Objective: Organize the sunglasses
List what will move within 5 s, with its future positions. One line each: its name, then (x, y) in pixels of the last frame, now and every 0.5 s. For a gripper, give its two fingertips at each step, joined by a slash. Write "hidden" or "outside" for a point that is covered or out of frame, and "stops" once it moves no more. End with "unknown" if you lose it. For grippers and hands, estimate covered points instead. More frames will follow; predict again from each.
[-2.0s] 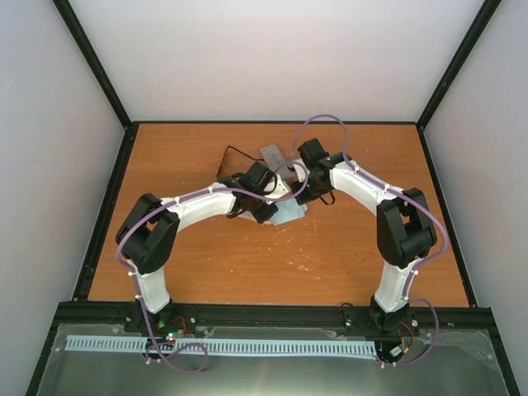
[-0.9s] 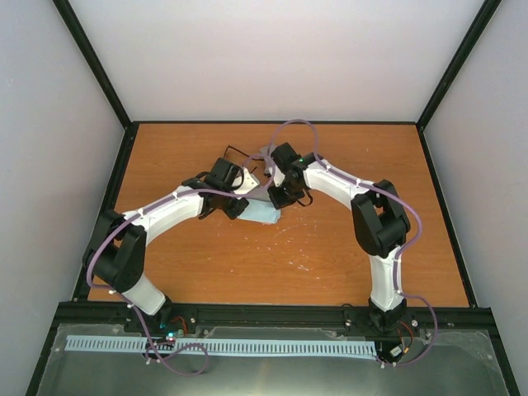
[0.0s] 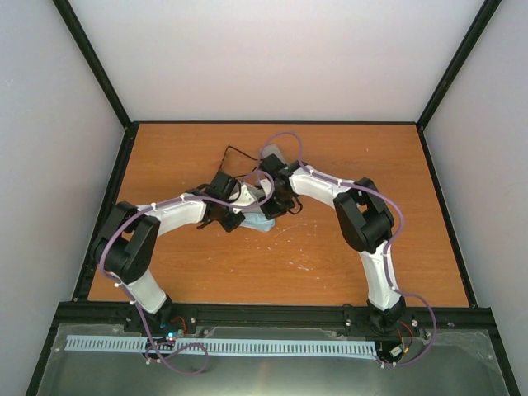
light blue cleaning cloth: (257, 220) (254, 219) (252, 219) (252, 216) (250, 217) (250, 217) (250, 217) (255, 217) (261, 216) (265, 213) (266, 212)
pink glasses case: (255, 209) (254, 209) (253, 208) (254, 206) (253, 208) (252, 208) (252, 209) (256, 210) (262, 208) (265, 205) (266, 203)
robot's left gripper: (238, 218)/(238, 218) (235, 213)/(235, 213) (233, 210)/(233, 210) (235, 200)/(235, 200) (232, 203)/(232, 203) (233, 202)/(233, 202) (231, 196)/(236, 201) (222, 182)/(234, 194) (217, 193)/(223, 197) (223, 204)/(226, 206) (211, 193)/(220, 198)
robot's right gripper: (267, 218)/(268, 218) (267, 219)/(267, 219) (265, 219)/(265, 218) (266, 215)/(266, 215) (262, 218)/(262, 218) (264, 218)/(264, 218) (265, 220)/(268, 219) (265, 224)/(275, 220) (275, 223)/(290, 214) (276, 207)/(294, 199) (287, 182)/(305, 180)

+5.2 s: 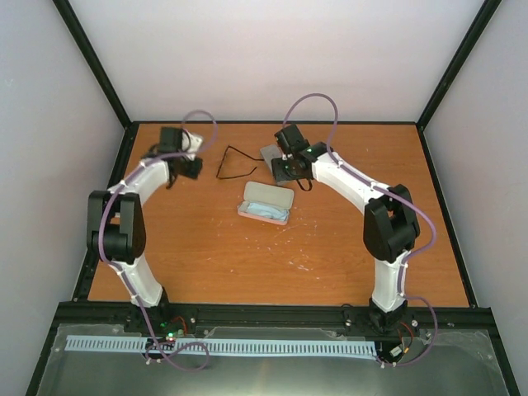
black sunglasses: (236, 163) (236, 163) (236, 163) (236, 163) (234, 161) (233, 157) (244, 142) (267, 133) (269, 136) stops
robot's left gripper: (192, 165)/(202, 168) (200, 159)/(213, 162) (215, 161)/(226, 165) (211, 160)/(222, 165) (215, 165)/(222, 168) (216, 164)/(217, 164) (230, 153)/(230, 153) (256, 145)/(256, 145) (259, 148)/(259, 148) stops
robot's right gripper: (276, 173)/(293, 171) (273, 170)/(289, 169) (276, 177)/(292, 176) (279, 175)/(295, 175) (281, 175)/(297, 175) (283, 174)/(298, 174) (295, 170)/(307, 172) (288, 149)/(292, 153) (281, 141)/(283, 144) (275, 140)/(277, 142) (273, 141)/(274, 141)

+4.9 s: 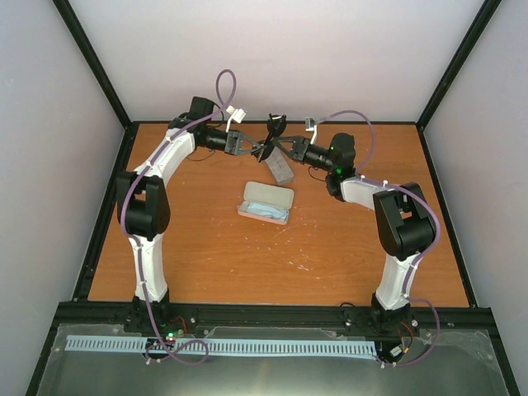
light blue cleaning cloth: (266, 211) (266, 211) (266, 211) (266, 211) (266, 211) (271, 215) (284, 226) (295, 232) (299, 233) stops
pink glasses case: (266, 203) (266, 203) (266, 203) (266, 203) (266, 203) (269, 207) (282, 217) (292, 223) (296, 225) stops
black sunglasses: (271, 139) (271, 142) (284, 146) (297, 163) (305, 184) (307, 195) (306, 211) (309, 227) (310, 234) (308, 239) (307, 239)
robot's left gripper: (262, 150)/(262, 150) (260, 151)/(263, 151) (238, 135)/(239, 136) (245, 171)/(245, 171) (246, 180)/(247, 181) (247, 195)/(248, 196) (258, 213)/(259, 213) (264, 219)/(264, 219) (271, 224)/(271, 225) (275, 228)/(276, 228) (278, 230)/(278, 230)
robot's right gripper: (273, 141)/(274, 142) (275, 142)/(275, 142) (290, 146)/(290, 146) (302, 165)/(302, 165) (310, 184)/(310, 184) (314, 195)/(314, 195) (309, 209)/(309, 209) (318, 235)/(318, 235) (310, 234)/(310, 234) (311, 240)/(311, 240) (310, 238)/(310, 239)

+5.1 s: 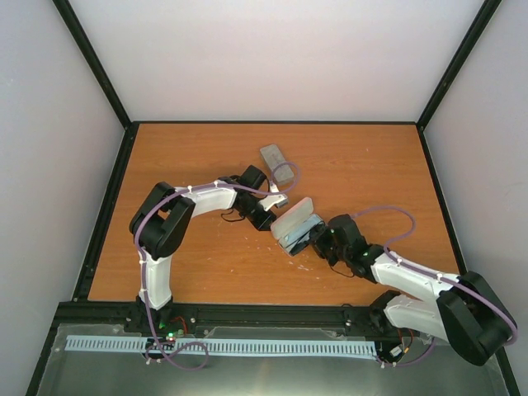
robot's left gripper: (278, 230)/(278, 230) (278, 229)/(278, 230) (278, 229)/(279, 229) (279, 229)/(279, 229) (279, 229)/(279, 229) (279, 229)/(279, 229) (279, 229)/(279, 229) (283, 226)/(283, 226) (286, 222)/(286, 223) (300, 235)/(300, 235) (299, 202)/(305, 211)
robot's right gripper: (310, 239)/(311, 239) (307, 236)/(307, 236) (306, 238)/(308, 240) (315, 237)/(316, 239) (304, 236)/(304, 237) (300, 235)/(301, 235) (316, 226)/(316, 226) (318, 250)/(318, 250) (310, 241)/(310, 241) (312, 241)/(312, 241) (332, 223)/(341, 231)

